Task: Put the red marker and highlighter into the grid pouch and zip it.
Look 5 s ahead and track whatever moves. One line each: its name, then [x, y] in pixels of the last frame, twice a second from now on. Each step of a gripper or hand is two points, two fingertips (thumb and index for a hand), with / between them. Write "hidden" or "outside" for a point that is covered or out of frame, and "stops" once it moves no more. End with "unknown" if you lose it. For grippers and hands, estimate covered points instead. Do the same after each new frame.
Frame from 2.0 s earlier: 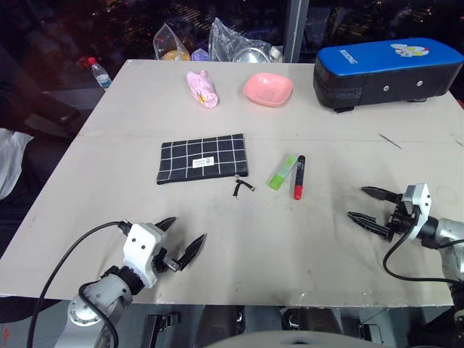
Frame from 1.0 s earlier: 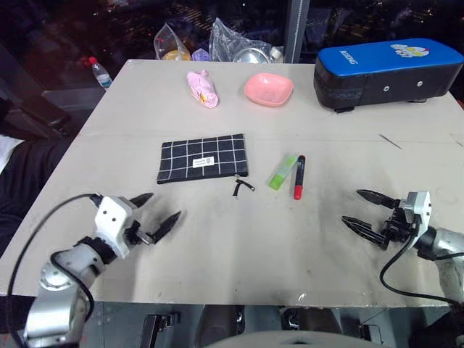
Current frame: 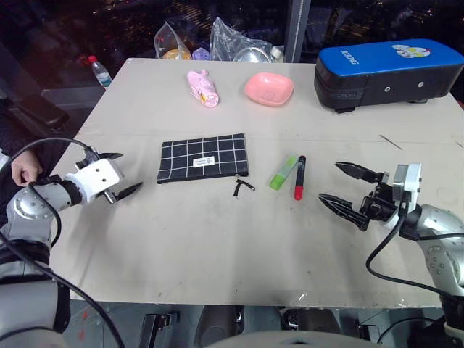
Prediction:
black grid pouch: [203, 158] [211, 156] [218, 154] [245, 149] [254, 144] [265, 143] [275, 146] stops
red-capped black marker: [299, 178] [307, 178] [312, 180] [317, 181] [314, 179] [310, 178] [305, 177] stops
green highlighter: [283, 172] [291, 173] [296, 173] [300, 174] [297, 173] [294, 172] [289, 171] stops
left gripper: [123, 154]/[143, 182] [146, 144]/[154, 176] [180, 145]/[178, 174] [209, 141]/[207, 170] [220, 156]/[219, 164] [229, 155]/[229, 159] [234, 155]/[235, 158] [238, 157]/[239, 160] [234, 156]/[241, 165] [233, 152]/[250, 172] [251, 147]/[259, 163]
right gripper: [318, 195]/[335, 164] [319, 196]/[336, 165] [321, 196]/[339, 167] [322, 199]/[341, 170] [322, 198]/[341, 170] [315, 184]/[336, 163] [304, 162]/[328, 153] [305, 152]/[316, 149] [308, 151]/[311, 150] [307, 153]/[310, 151] [305, 154]/[308, 153]
human hand: [27, 181]/[20, 185] [30, 173]/[36, 171] [2, 161]/[9, 162] outside outside outside outside outside outside outside outside

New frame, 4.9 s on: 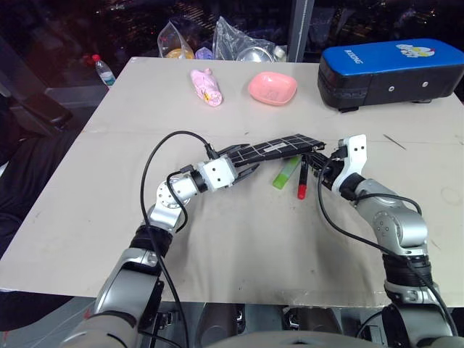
black grid pouch: [276, 148] [276, 149] [279, 149] [282, 149] [286, 150] [286, 152] [286, 151] [281, 147] [277, 145] [258, 143] [244, 133]
left gripper: [250, 144]/[260, 164] [254, 156]/[257, 159] [258, 157]/[260, 160] [262, 158]/[264, 161] [267, 159]/[268, 162] [267, 160]/[268, 163] [266, 158]/[268, 161] [263, 154]/[264, 157] [259, 153]/[261, 156] [248, 147]/[250, 150] [227, 138]/[229, 141]
right gripper: [306, 154]/[309, 152] [303, 156]/[306, 154] [294, 158]/[297, 156] [285, 160]/[287, 158] [271, 164]/[273, 161] [258, 171]/[261, 166] [253, 186]/[265, 161] [271, 167]/[281, 149] [283, 149]/[286, 143] [273, 159]/[281, 132] [280, 162]/[301, 137]

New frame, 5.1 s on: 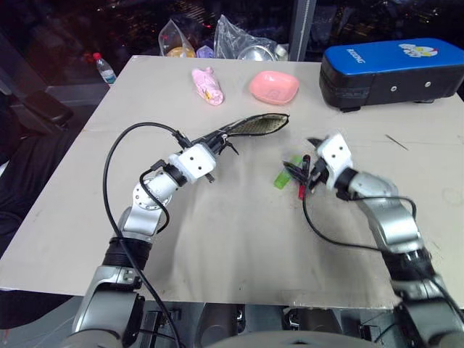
black grid pouch: [242, 131] [249, 129] [251, 128] [257, 132] [264, 135] [266, 136] [269, 136] [265, 137] [262, 135] [260, 134] [270, 136]
red-capped black marker: [303, 177] [303, 177] [306, 166] [324, 138] [297, 135] [280, 138] [262, 142] [254, 142] [249, 140] [247, 139] [256, 141]
green highlighter: [287, 171] [287, 171] [280, 170] [279, 170] [279, 170] [279, 170] [279, 170] [279, 170] [279, 170] [299, 169] [315, 140]
left gripper: [222, 136]/[224, 138] [227, 133]/[229, 136] [229, 133]/[231, 136] [236, 136]/[238, 139] [241, 138]/[244, 141] [245, 139]/[247, 142] [249, 140]/[251, 143] [242, 140]/[244, 143] [239, 139]/[241, 142] [238, 138]/[240, 141] [247, 143]/[249, 146]
right gripper: [283, 162]/[306, 138] [287, 184]/[311, 181] [306, 178]/[314, 174] [327, 150]/[333, 146] [309, 141]/[310, 132] [292, 147]/[296, 124] [275, 153]/[281, 116] [276, 162]/[291, 130] [276, 190]/[298, 171] [304, 181]/[312, 170] [326, 150]/[329, 134]

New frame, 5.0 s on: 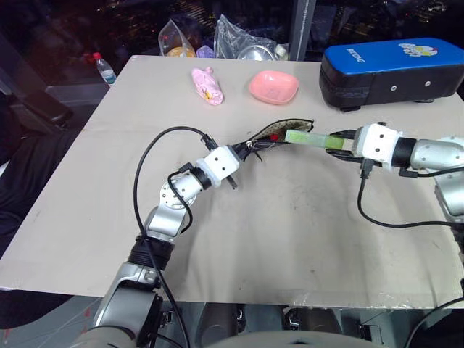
black grid pouch: [270, 136] [281, 140] [289, 144] [293, 145] [298, 149] [300, 150] [299, 150] [299, 149] [291, 147] [287, 147] [279, 150]
green highlighter: [315, 140] [295, 143] [280, 148] [281, 147] [289, 151] [291, 151] [291, 151] [291, 151] hidden hidden hidden
left gripper: [247, 143]/[249, 146] [258, 146]/[260, 148] [268, 149]/[270, 152] [269, 150]/[271, 153] [273, 152]/[276, 154] [273, 152]/[275, 155] [273, 152]/[275, 155] [273, 152]/[275, 155] [267, 154]/[269, 157] [262, 154]/[264, 157] [245, 155]/[254, 167]
right gripper: [326, 150]/[329, 134] [305, 152]/[308, 135] [287, 156]/[291, 137] [297, 151]/[308, 106] [281, 183]/[301, 162] [266, 175]/[286, 158] [273, 165]/[277, 160] [282, 158]/[284, 155] [311, 153]/[313, 150] [333, 150]/[336, 147] [343, 164]/[354, 155]

